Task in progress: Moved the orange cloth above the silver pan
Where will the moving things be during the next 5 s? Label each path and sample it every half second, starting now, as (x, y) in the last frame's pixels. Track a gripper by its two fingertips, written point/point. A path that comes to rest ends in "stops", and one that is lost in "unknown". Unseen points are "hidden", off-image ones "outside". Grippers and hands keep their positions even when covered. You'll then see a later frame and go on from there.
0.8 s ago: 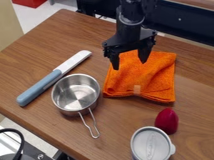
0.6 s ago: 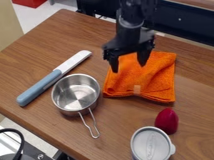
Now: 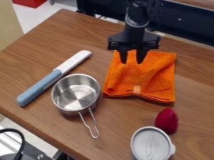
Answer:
orange cloth: (141, 75) (141, 74) (139, 70) (137, 66) (135, 64) (132, 65) (127, 67) (124, 68) stops
black robot gripper: (124, 63)/(139, 64) (141, 66)/(146, 66) (139, 68)/(144, 68) (137, 69)/(142, 69) (136, 68)/(140, 69) (131, 69)/(135, 70) (125, 70)/(129, 71) (121, 70)/(126, 71) (118, 64)/(127, 67) (114, 56)/(130, 61) (109, 46)/(135, 52)

